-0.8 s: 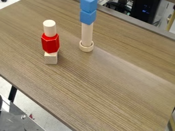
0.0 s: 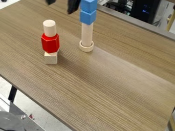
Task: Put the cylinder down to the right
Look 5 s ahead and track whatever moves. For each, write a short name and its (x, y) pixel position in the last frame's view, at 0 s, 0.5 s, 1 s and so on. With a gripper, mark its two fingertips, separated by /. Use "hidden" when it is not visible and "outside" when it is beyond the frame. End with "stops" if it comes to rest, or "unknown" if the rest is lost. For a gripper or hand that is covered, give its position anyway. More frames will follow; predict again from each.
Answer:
short wooden cylinder: (50, 28) (50, 28) (50, 28) (49, 28) (47, 22) hidden hidden hidden (116, 50) (109, 56) (106, 58)
black robot gripper: (50, 4)/(71, 13) (39, 20)/(59, 27) (38, 24)/(58, 31) (39, 26)/(54, 32) (39, 22)/(51, 27) outside outside outside (109, 47)/(117, 56) (102, 53)/(110, 61) (98, 50)/(109, 62)

